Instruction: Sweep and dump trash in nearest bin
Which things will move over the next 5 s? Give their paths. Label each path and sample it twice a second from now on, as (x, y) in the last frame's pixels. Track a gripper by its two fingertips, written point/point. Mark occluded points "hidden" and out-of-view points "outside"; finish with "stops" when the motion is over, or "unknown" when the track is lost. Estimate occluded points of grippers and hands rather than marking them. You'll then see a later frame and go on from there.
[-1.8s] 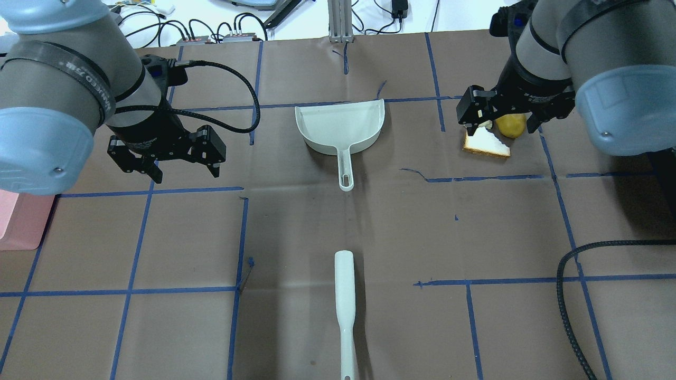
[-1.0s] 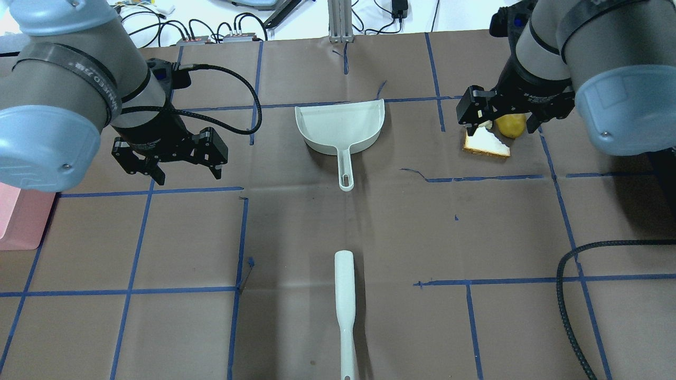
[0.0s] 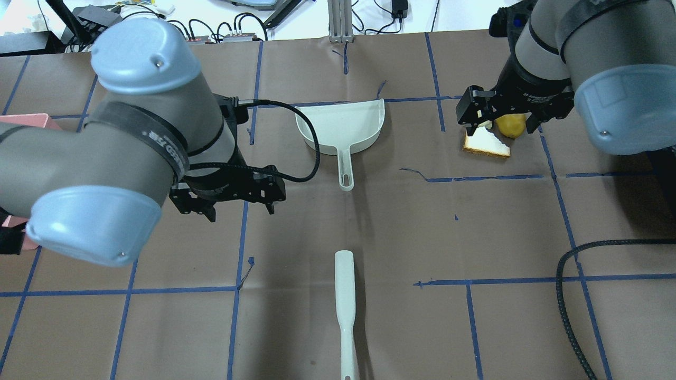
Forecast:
robot's left gripper: (217, 217)/(270, 210) (254, 252)/(305, 248) (285, 282)/(334, 278) (292, 292)/(340, 289) (311, 311)/(360, 312) (315, 332)/(361, 329) (321, 340)/(367, 340) (329, 341)/(377, 344) (323, 351)/(370, 352) (324, 357)/(365, 354) (325, 357)/(363, 355)

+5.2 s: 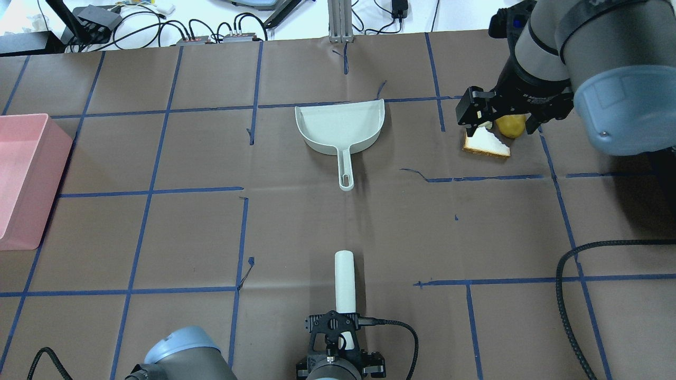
white hand brush: (345, 312) (345, 312) (344, 312) (352, 311) (348, 302) (316, 281) (275, 257) (238, 224) (215, 191) (206, 172) (202, 161)
robot's left gripper: (327, 357)/(362, 355) (332, 356)/(359, 354) (339, 355)/(352, 354) (347, 356)/(361, 355) (342, 349)/(356, 349) (311, 321)/(325, 322) (267, 288)/(281, 289) (220, 255)/(234, 256) (194, 208)/(207, 208) (186, 191)/(200, 191) (188, 186)/(201, 185)
robot's right gripper: (470, 132)/(525, 130) (470, 132)/(525, 130) (470, 132)/(525, 130) (470, 132)/(525, 130) (470, 132)/(525, 130) (470, 132)/(525, 130) (470, 132)/(525, 129) (470, 131)/(525, 129) (464, 130)/(518, 127) (431, 115)/(483, 111) (388, 108)/(438, 104)

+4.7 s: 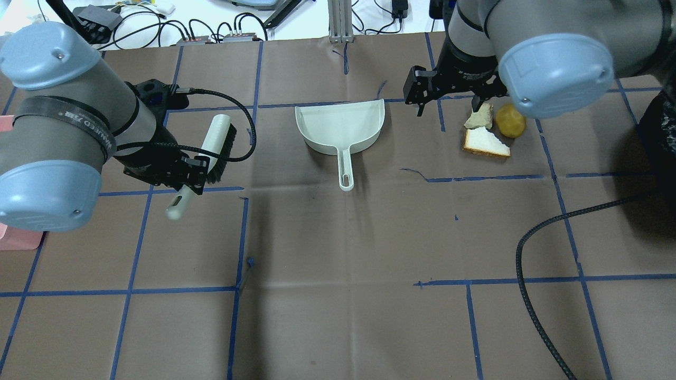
robot's right gripper: (418, 112)/(470, 108) (371, 106)/(419, 103) (327, 113)/(372, 110) (319, 133)/(362, 130) (320, 141)/(361, 140) (325, 146)/(363, 145) (328, 156)/(365, 156) (328, 160)/(364, 160) (330, 159)/(362, 160) (339, 160)/(352, 160) (340, 155)/(353, 155)

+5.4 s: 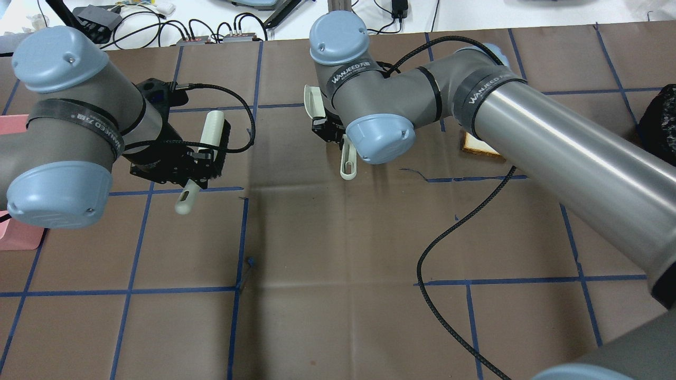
white hand brush: (204, 159) (204, 159) (204, 153) (204, 154) (204, 156) (204, 157) (205, 161) (205, 165) (205, 166) (206, 169) (237, 170)
pale green dustpan: (350, 119) (362, 110) (387, 101) (423, 96) (478, 90) (554, 94) (603, 100) (622, 103) (614, 109) (600, 108) (593, 107)
robot's left gripper: (191, 186)/(204, 185) (192, 185)/(205, 184) (192, 180)/(205, 179) (192, 181)/(205, 180) (192, 183)/(205, 182) (192, 183)/(205, 182) (193, 186)/(206, 185) (193, 190)/(206, 189) (193, 191)/(206, 190) (194, 194)/(207, 193) (225, 196)/(238, 194)
robot's right gripper: (344, 148)/(358, 148) (354, 141)/(369, 141) (392, 128)/(408, 127) (449, 118)/(465, 113) (513, 109)/(526, 100) (601, 110)/(609, 98) (671, 102)/(673, 88) outside (675, 91)/(669, 78) (657, 90)/(651, 78) (648, 92)/(644, 80)

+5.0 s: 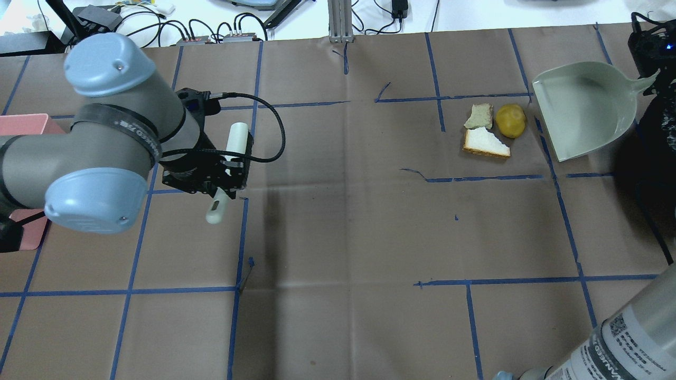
white hand brush: (230, 171) (307, 161) (380, 140) (428, 135) (447, 136) (456, 139) (466, 143) (486, 148) (507, 153) (544, 163) (562, 160)
pale green dustpan: (594, 107) (585, 112) (576, 117) (573, 120) (573, 119) (573, 119) (573, 119) (573, 119) (572, 119) (570, 119) (567, 119)
small bread chunk: (480, 116) (480, 116) (480, 116) (480, 116) (480, 116) hidden hidden hidden hidden (523, 107) (530, 109)
robot's left gripper: (219, 196)/(232, 194) (297, 186)/(310, 186) (373, 161)/(385, 161) (418, 157)/(430, 158) (436, 157)/(448, 158) (443, 164)/(454, 165) (449, 164)/(461, 164) (477, 175)/(488, 175) (505, 178)/(517, 177) (548, 185)/(561, 183) (564, 184)/(577, 181)
robot's right gripper: (649, 91)/(644, 79) (637, 101)/(633, 90) (625, 110)/(622, 99) (622, 115)/(619, 103) (622, 114)/(618, 103) (623, 114)/(619, 103) (623, 113)/(619, 102) (623, 113)/(619, 102) (623, 113)/(619, 102) (620, 114)/(617, 103) (617, 115)/(613, 103)

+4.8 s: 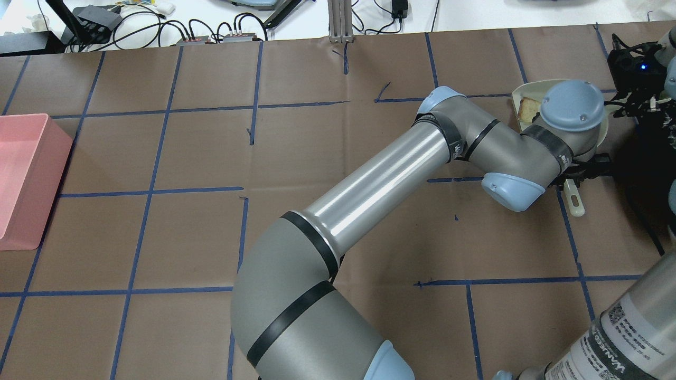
white hand brush: (561, 163) (565, 155) (532, 146) (506, 138) (517, 140) (528, 143) (534, 145) (531, 145) (512, 153) (480, 171) (444, 210)
pale green dustpan: (568, 119) (565, 119) (559, 120) (555, 120) (555, 120) (554, 120) (552, 121) (548, 121) stops
yellow potato: hidden hidden hidden (560, 128) (563, 125) (566, 122) (566, 119) (560, 118) (556, 117) stops
robot's left gripper: (560, 185)/(573, 183) (565, 178)/(579, 175) (530, 164)/(543, 161) (503, 165)/(514, 162) (502, 169)/(513, 166) (519, 175)/(531, 173) (541, 174)/(554, 172) (538, 174)/(551, 172) (512, 180)/(525, 179) (481, 195)/(494, 194) (440, 238)/(454, 238)
robot's right gripper: (619, 114)/(615, 103) (614, 114)/(610, 103) (608, 114)/(605, 103) (603, 115)/(600, 104) (603, 115)/(600, 103) (602, 115)/(599, 104) (601, 117)/(598, 105) (594, 117)/(591, 106) stops

